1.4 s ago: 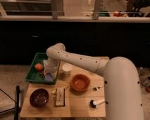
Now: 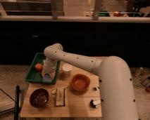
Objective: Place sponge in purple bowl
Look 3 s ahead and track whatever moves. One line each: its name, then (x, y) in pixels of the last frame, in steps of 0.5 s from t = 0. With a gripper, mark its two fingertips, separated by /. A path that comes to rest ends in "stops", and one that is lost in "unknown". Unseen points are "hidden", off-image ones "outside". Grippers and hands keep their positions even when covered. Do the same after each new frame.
blue sponge: (47, 78) (46, 79) (40, 85) (36, 91) (36, 95) (37, 95) (39, 97)
robot's right gripper: (47, 79)/(46, 78) (46, 80)/(45, 80) (40, 85)/(38, 85) (35, 92)/(34, 92) (36, 97)/(31, 97) (43, 96)/(27, 98) (45, 95)/(26, 98)

